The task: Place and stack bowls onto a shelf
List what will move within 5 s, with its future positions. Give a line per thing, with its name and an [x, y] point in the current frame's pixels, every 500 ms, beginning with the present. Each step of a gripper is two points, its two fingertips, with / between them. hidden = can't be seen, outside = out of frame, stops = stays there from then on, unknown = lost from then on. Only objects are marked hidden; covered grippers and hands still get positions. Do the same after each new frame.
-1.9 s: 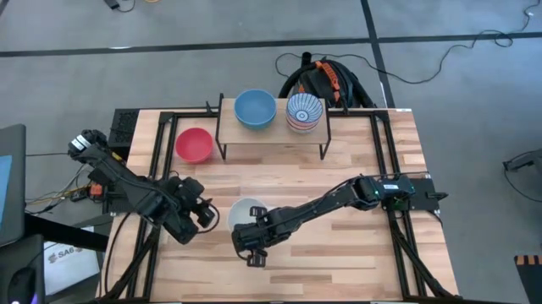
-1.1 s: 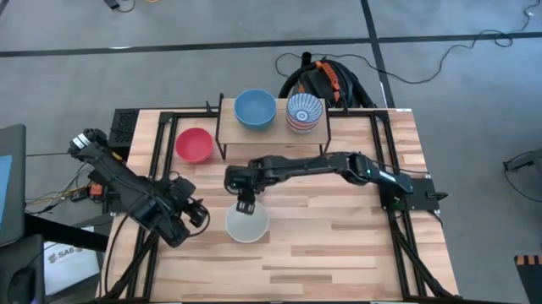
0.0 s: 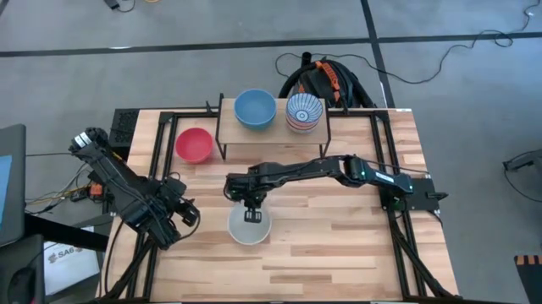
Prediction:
white bowl: [250, 224] [248, 166] [250, 129] [255, 110] [258, 103] [257, 108] stops
robot's left gripper: [183, 191]/[192, 197] [184, 190]/[193, 196] [186, 188]/[196, 192] [192, 189]/[203, 190] [198, 184]/[208, 185] [200, 185]/[210, 186] [198, 184]/[208, 185] [195, 180]/[205, 180] stops
robot's right gripper: [250, 205]/[250, 204] [249, 171]/[249, 170] [260, 79]/[261, 79] [267, 83]/[267, 83] [263, 90]/[264, 89] [259, 89]/[263, 84] [251, 80]/[254, 75] [254, 90]/[257, 85] [255, 76]/[256, 72] [257, 88]/[257, 86] [258, 86]/[259, 85]

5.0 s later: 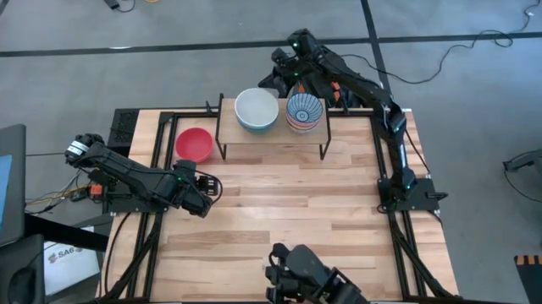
red bowl: [194, 145] [194, 145] [194, 145] [194, 145] [194, 145] [194, 145] [194, 145] [196, 150] [207, 176] [218, 202] [227, 219]
robot's left gripper: [195, 178]/[205, 179] [198, 173]/[208, 175] [197, 175]/[206, 180] [200, 191]/[207, 199] [191, 174]/[197, 182] [199, 160]/[205, 167] [196, 159]/[202, 165] [198, 162]/[199, 163] [198, 178]/[198, 178] [215, 215]/[215, 215] [219, 241]/[219, 241]
robot's right gripper: [258, 86]/[259, 85] [252, 93]/[252, 91] [249, 132]/[249, 130] [254, 202]/[254, 200] [268, 222]/[270, 220] [275, 226]/[280, 222] [274, 220]/[278, 215] [274, 222]/[278, 217] [276, 227]/[280, 223] [274, 218]/[278, 214] [265, 213]/[268, 210]

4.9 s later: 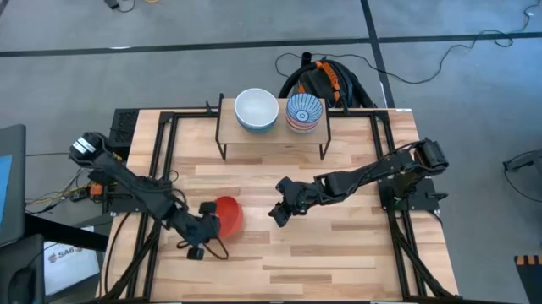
red bowl: [224, 217] [237, 228] [233, 228] [230, 218] [236, 213] [246, 211] [252, 208] [252, 142] [259, 110] [261, 102] [256, 108]
robot's left gripper: [218, 237]/[218, 237] [227, 243]/[226, 248] [226, 221]/[227, 233] [212, 205]/[217, 214] [212, 204]/[217, 213] [212, 201]/[219, 209] [205, 187]/[212, 194] [199, 169]/[208, 174] [214, 145]/[223, 150] [234, 109]/[242, 114] [234, 99]/[242, 104]
robot's right gripper: [268, 215]/[272, 212] [258, 213]/[262, 207] [246, 216]/[249, 208] [244, 214]/[248, 207] [245, 207]/[249, 200] [250, 203]/[253, 199] [260, 203]/[260, 202] [260, 131]/[260, 131] [276, 86]/[276, 86] [270, 86]/[271, 86] [261, 100]/[265, 92]

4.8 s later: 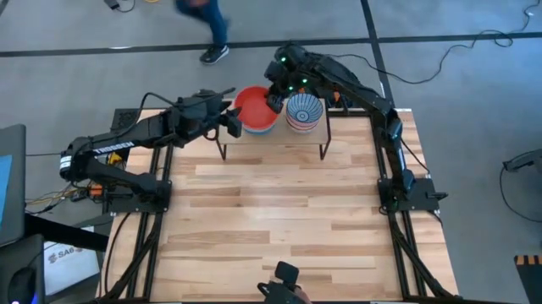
robot's left gripper: [233, 102]/[241, 107] [232, 99]/[240, 104] [236, 116]/[238, 120] [238, 163]/[238, 163] [236, 163]/[236, 163] [229, 174]/[229, 174] [217, 180]/[217, 180] stops
robot's right gripper: [264, 94]/[266, 90] [263, 91]/[268, 82] [276, 109]/[275, 102] [276, 152]/[276, 151] [308, 163]/[307, 163] [312, 185]/[311, 184] [330, 172]/[330, 172] [339, 177]/[339, 177] [344, 181]/[344, 181] stops

